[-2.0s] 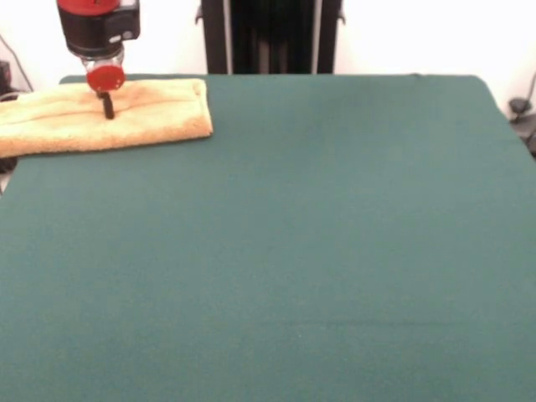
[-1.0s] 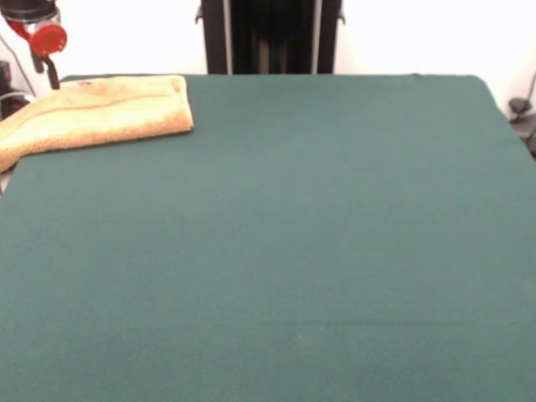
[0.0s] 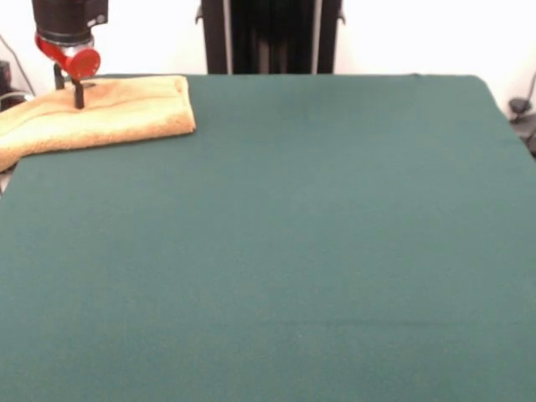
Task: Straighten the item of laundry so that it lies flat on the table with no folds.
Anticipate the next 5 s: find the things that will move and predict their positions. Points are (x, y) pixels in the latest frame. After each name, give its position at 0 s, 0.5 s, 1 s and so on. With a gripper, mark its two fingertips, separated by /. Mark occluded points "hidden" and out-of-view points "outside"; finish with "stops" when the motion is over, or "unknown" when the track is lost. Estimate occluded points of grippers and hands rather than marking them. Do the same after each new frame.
orange towel: (82, 116) (82, 116) (82, 116) (87, 122) (100, 127) (112, 135) (111, 139) (109, 141) (108, 142) (106, 144) (102, 148)
gripper: (79, 109)/(65, 97) (77, 108)/(77, 108) (77, 108)/(77, 108) (82, 113)/(82, 113) (105, 128)/(105, 128) (122, 136)/(122, 136) (113, 154)/(113, 154) (96, 173)/(96, 173) (89, 189)/(89, 189) (87, 197)/(87, 197) (80, 213)/(80, 213)

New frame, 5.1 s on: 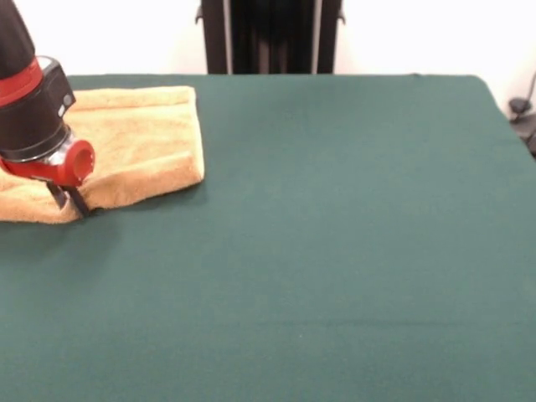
orange towel: (100, 149) (101, 153) (102, 156) (90, 166) (90, 194) stops
gripper: (82, 215)/(76, 214) (104, 229)/(77, 224) (107, 231)/(76, 226) (57, 205)/(19, 198) (34, 187)/outside (61, 202)/(18, 194) (184, 173)/(164, 158) (167, 184)/(153, 166) (158, 192)/(145, 175) (164, 185)/(142, 173) (184, 211)/(160, 200)

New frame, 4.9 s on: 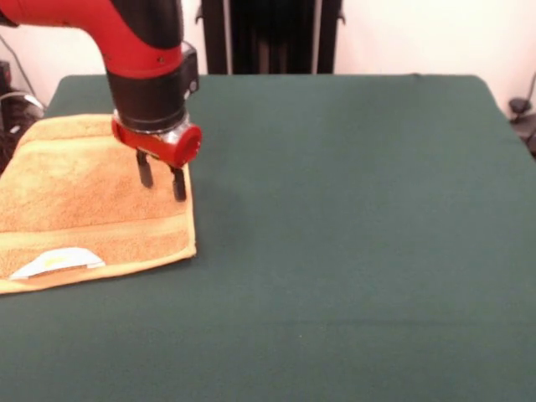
gripper: (181, 204)/(157, 194) (183, 213)/(159, 202) (171, 214)/(170, 214) (169, 215)/(169, 214) (168, 215)/(168, 215) (168, 214)/(168, 214) (168, 214)/(168, 214) (168, 214)/(168, 214) (168, 213)/(168, 213) (168, 213)/(168, 213) (174, 212)/(174, 212)

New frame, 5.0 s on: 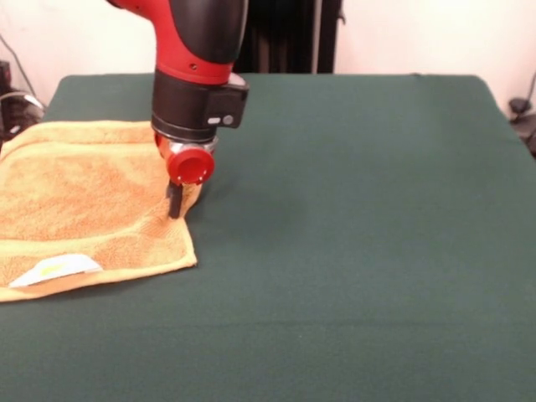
orange towel: (93, 203) (112, 205) (143, 206) (154, 208) (167, 210) (168, 210) (197, 214) (211, 215) (219, 215) stops
gripper: (170, 213)/(170, 213) (196, 212)/(196, 212) (248, 206)/(248, 206) (248, 209)/(248, 208) (269, 227)/(263, 211) (263, 226)/(263, 210) (285, 232)/(290, 216) (292, 234)/(301, 219) (311, 229)/(322, 215) (308, 226)/(320, 212) (322, 144)/(329, 129)

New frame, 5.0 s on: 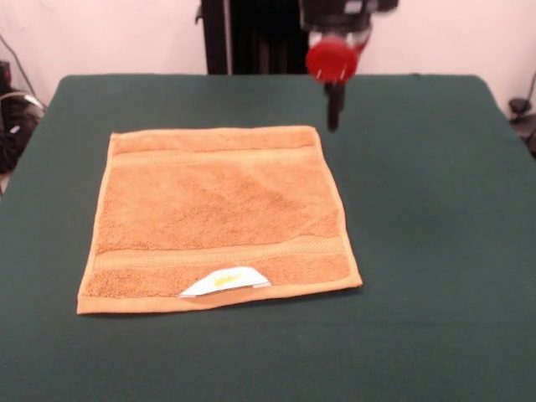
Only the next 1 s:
gripper: (331, 121)/(337, 106) (180, 115)/(182, 100) (25, 146)/(19, 131)

